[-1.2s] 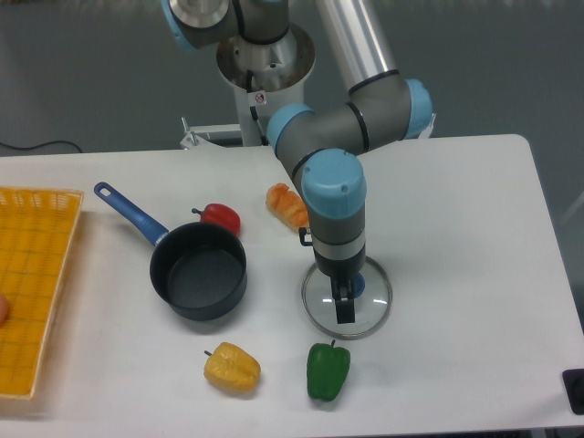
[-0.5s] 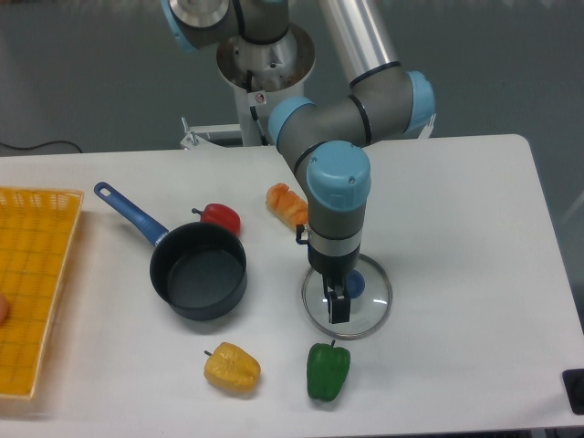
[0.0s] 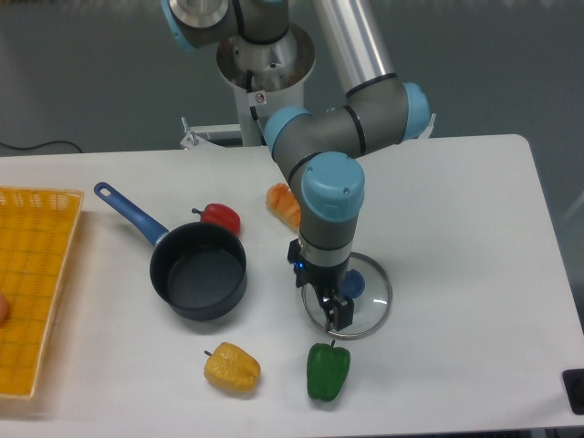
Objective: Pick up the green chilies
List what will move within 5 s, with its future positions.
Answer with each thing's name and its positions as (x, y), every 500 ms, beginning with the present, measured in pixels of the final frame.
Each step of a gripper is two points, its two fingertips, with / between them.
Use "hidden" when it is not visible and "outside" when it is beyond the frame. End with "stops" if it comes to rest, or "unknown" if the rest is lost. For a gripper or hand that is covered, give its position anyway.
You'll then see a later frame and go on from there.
green bell pepper: (328, 371) (328, 371) (328, 371) (329, 375) (331, 379) (332, 382) (332, 382) (332, 382) (332, 382) (329, 381) (327, 380)
gripper: (328, 324)/(303, 284) (345, 344)/(302, 316) (357, 367)/(311, 342) (364, 372)/(318, 349) (361, 372)/(315, 349) (361, 371)/(313, 350) (368, 388)/(319, 367) (366, 388)/(319, 367) (366, 388)/(318, 367) (357, 387)/(311, 365) (346, 380)/(317, 365)

